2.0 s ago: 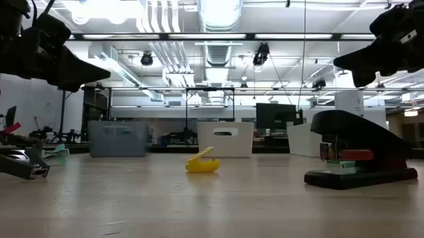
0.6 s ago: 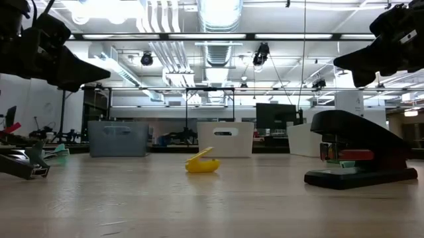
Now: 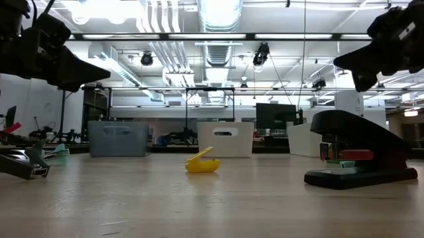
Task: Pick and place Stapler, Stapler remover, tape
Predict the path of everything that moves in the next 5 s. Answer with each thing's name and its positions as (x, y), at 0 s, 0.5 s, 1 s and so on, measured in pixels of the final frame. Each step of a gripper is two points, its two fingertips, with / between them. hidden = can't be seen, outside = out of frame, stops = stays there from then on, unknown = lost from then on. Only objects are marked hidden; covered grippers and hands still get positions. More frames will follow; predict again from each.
red tape roll: hidden hidden hidden hidden hidden hidden hidden hidden hidden (309, 60) (268, 65)
robot's right gripper: (335, 63)/(335, 63) (343, 28)/(343, 28) (333, 29)/(329, 37) (290, 11)/(278, 37) (366, 77)/(355, 96) outside outside outside outside (355, 89)/(354, 91) (260, 68)/(261, 69)

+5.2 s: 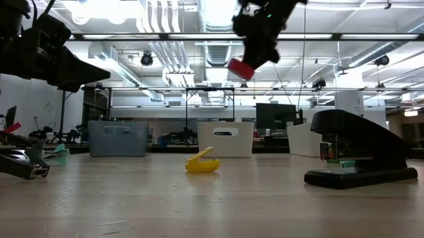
red tape roll: (241, 69) (224, 106) (224, 130) (225, 132) hidden hidden hidden hidden hidden hidden hidden
robot's right gripper: (241, 75)/(242, 77) (226, 109)/(228, 110) (226, 130)/(228, 131) (227, 135)/(229, 135) (226, 135)/(231, 135) (225, 124)/(230, 126) (227, 100)/(231, 102) (251, 53)/(252, 58) (318, 40)/(314, 50) outside outside

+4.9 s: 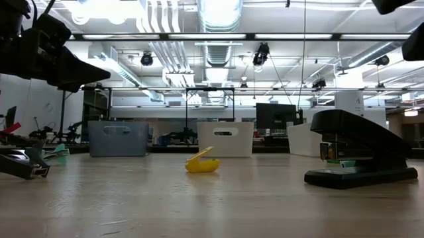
yellow tape roll: hidden hidden hidden hidden hidden hidden hidden (364, 69) (266, 69) (227, 78) (227, 110)
robot's right gripper: outside outside outside outside outside outside outside (324, 65)/(321, 69) (254, 77)/(253, 79) (223, 79)/(224, 80) (229, 113)/(231, 114)

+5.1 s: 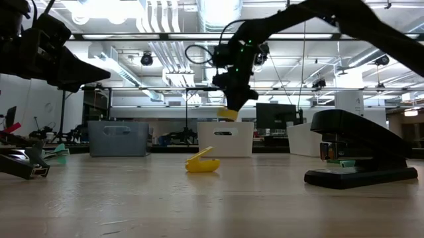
yellow tape roll: (227, 114) (225, 127) (228, 133) hidden hidden hidden hidden hidden hidden hidden hidden
robot's right gripper: (230, 116)/(231, 117) (229, 129)/(230, 130) (229, 135)/(231, 135) (226, 133)/(231, 134) (228, 108)/(233, 110) (219, 78)/(219, 78) (216, 51)/(216, 51) (260, 51)/(260, 51) (301, 54)/(301, 54) (318, 58)/(318, 58) (324, 83)/(324, 83)

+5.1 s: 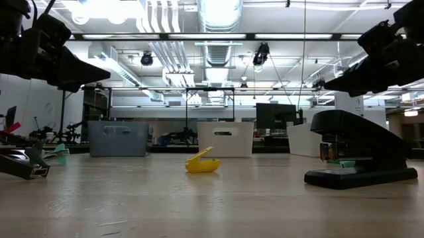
wide orange-red tape roll: hidden hidden hidden hidden hidden hidden hidden hidden (74, 76) (140, 62) (184, 68)
robot's left gripper: (108, 83)/(107, 82) (111, 69)/(111, 68) (113, 54)/(113, 52) (100, 75)/(99, 61) outside outside outside outside (87, 85)/(87, 82) (151, 65)/(154, 62) (182, 73)/(185, 71)

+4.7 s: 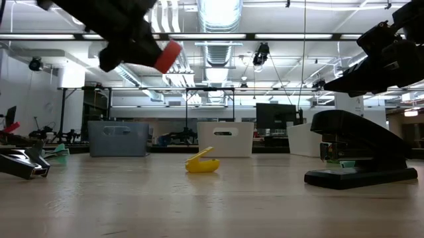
wide orange-red tape roll: (167, 57) (196, 75) (222, 101) (226, 125) (225, 132) hidden hidden hidden hidden hidden hidden
robot's left gripper: (166, 66)/(169, 63) (194, 83)/(196, 81) (216, 107)/(219, 105) (218, 129)/(221, 129) (214, 133)/(219, 132) (214, 123)/(222, 121) (178, 83)/(181, 78) (83, 85)/(73, 74) outside outside outside

